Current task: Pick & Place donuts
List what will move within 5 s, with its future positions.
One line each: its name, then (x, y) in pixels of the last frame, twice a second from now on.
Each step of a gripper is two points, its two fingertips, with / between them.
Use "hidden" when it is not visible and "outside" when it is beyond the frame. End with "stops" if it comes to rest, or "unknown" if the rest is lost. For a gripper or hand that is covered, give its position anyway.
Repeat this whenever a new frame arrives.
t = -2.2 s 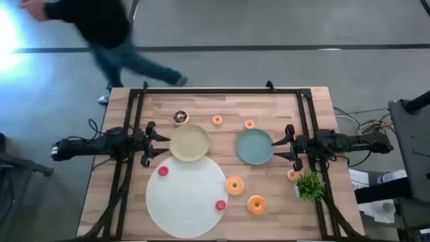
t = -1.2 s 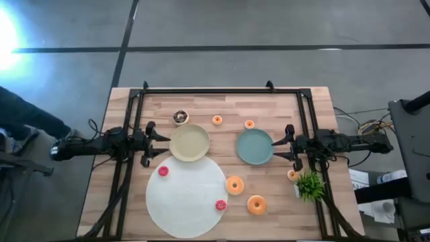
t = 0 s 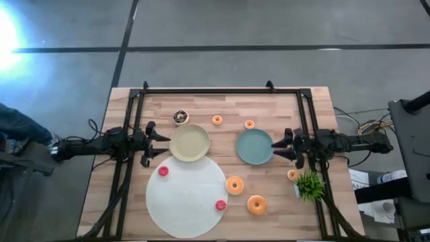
robot's right gripper: (273, 152)/(271, 147) (273, 137)/(272, 136) (277, 125)/(274, 125) (259, 123)/(263, 122) (260, 133)/(265, 130) (281, 156)/(286, 153) (287, 171)/(292, 168) (287, 180)/(291, 176) (288, 181)/(292, 177) (288, 176)/(289, 175) (264, 173)/(264, 173)

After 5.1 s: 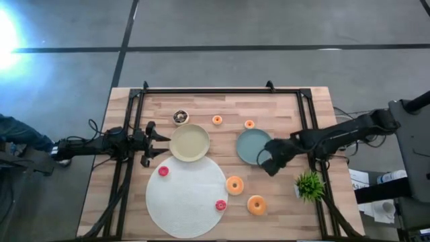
small donut with white icing: hidden hidden hidden hidden (251, 153) (246, 145) (243, 140) (242, 137) (241, 132) (242, 128) (243, 125)
robot's left gripper: (171, 142)/(170, 150) (171, 142)/(170, 150) (171, 142)/(170, 150) (171, 142)/(170, 150) (171, 142)/(170, 150) (170, 135)/(170, 143) (168, 129)/(166, 130) (168, 122)/(165, 121) (199, 124)/(197, 124) (227, 121)/(223, 119) (239, 121)/(235, 118)
robot's right gripper: (267, 172)/(267, 172) (279, 176)/(279, 176) (276, 174)/(276, 174) (271, 171)/(271, 171) (252, 159)/(252, 159) (241, 144)/(241, 144) (241, 141)/(241, 141) (240, 138)/(240, 138) (239, 133)/(239, 133) (239, 129)/(239, 129) (242, 127)/(242, 127)

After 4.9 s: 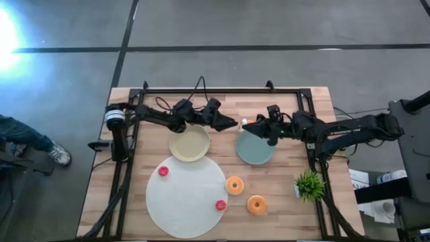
small donut with white icing: (243, 125) (243, 124) (243, 123) (243, 122) (243, 123) (244, 128) (245, 133) (245, 137) (245, 141) hidden (243, 143)
robot's left gripper: (238, 123)/(235, 120) (242, 121)/(238, 118) (243, 121)/(239, 119) (243, 122)/(240, 120) (242, 122)/(242, 122) (244, 127)/(244, 127) (243, 131)/(243, 131) (247, 144)/(247, 144) (243, 140)/(245, 143) (242, 128)/(245, 133) (228, 122)/(230, 127)
robot's right gripper: (242, 126)/(242, 126) (242, 124)/(242, 124) (242, 123)/(242, 123) (242, 122)/(242, 122) (241, 126)/(241, 126) (253, 131)/(255, 129) (268, 123)/(272, 121) (269, 121)/(273, 119) (269, 122)/(274, 119) (270, 122)/(274, 119) (272, 129)/(278, 128)

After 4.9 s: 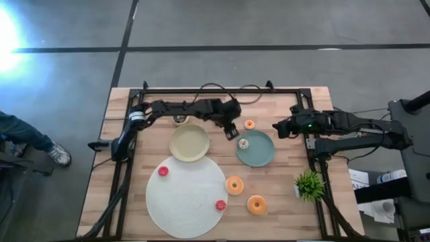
small donut with blue icing: (249, 124) (249, 124) (249, 124) hidden hidden hidden (230, 100) (229, 101) (229, 103) hidden hidden
robot's left gripper: (230, 122)/(233, 127) (218, 124)/(221, 129) (198, 126)/(202, 129) (193, 123)/(197, 126) (193, 123)/(197, 126) (196, 122)/(200, 125) (211, 109)/(215, 112) (219, 102)/(226, 108) (226, 101)/(233, 107) (227, 105)/(227, 106) (232, 123)/(232, 123)
robot's right gripper: (273, 126)/(278, 125) (259, 131)/(264, 129) (245, 130)/(250, 125) (244, 129)/(248, 125) (244, 129)/(247, 126) (233, 112)/(233, 112) (231, 96)/(231, 96) (228, 99)/(228, 99) (227, 101)/(227, 101) (229, 105)/(229, 107) (257, 103)/(261, 102)

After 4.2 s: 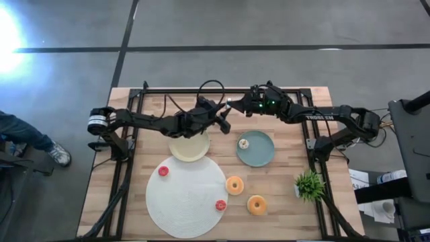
small donut with blue icing: (228, 104) hidden hidden hidden hidden hidden hidden (251, 155) stops
robot's left gripper: (226, 103)/(229, 106) (226, 111)/(227, 111) (241, 129)/(241, 129) (251, 154)/(251, 155) (250, 151)/(250, 151) (248, 150)/(248, 155) (228, 133)/(230, 139) (216, 115)/(220, 118) (213, 115)/(216, 118) (218, 117)/(219, 118) (225, 119)/(225, 119)
robot's right gripper: (228, 104)/(228, 104) (238, 105)/(240, 106) (262, 101)/(266, 100) (277, 105)/(282, 104) (282, 106)/(286, 105) (284, 107)/(288, 106) (282, 112)/(287, 111) (265, 118)/(270, 117) (259, 116)/(263, 116) stops

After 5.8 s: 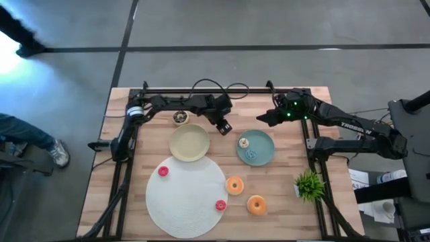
robot's left gripper: (222, 122)/(224, 125) (219, 120)/(221, 123) (218, 126)/(218, 126) (234, 116)/(234, 116) (229, 114)/(229, 114) (233, 117)/(233, 117) (235, 115)/(235, 115) (233, 115)/(233, 115) (227, 110)/(227, 110) (222, 106)/(222, 106) (221, 105)/(221, 105)
robot's right gripper: (257, 118)/(260, 117) (257, 119)/(261, 118) (257, 118)/(261, 117) (254, 123)/(257, 122) (250, 127)/(252, 123) (247, 117)/(247, 123) (238, 115)/(237, 123) (236, 112)/(234, 119) (238, 110)/(235, 116) (237, 111)/(236, 106) (235, 114)/(236, 107)

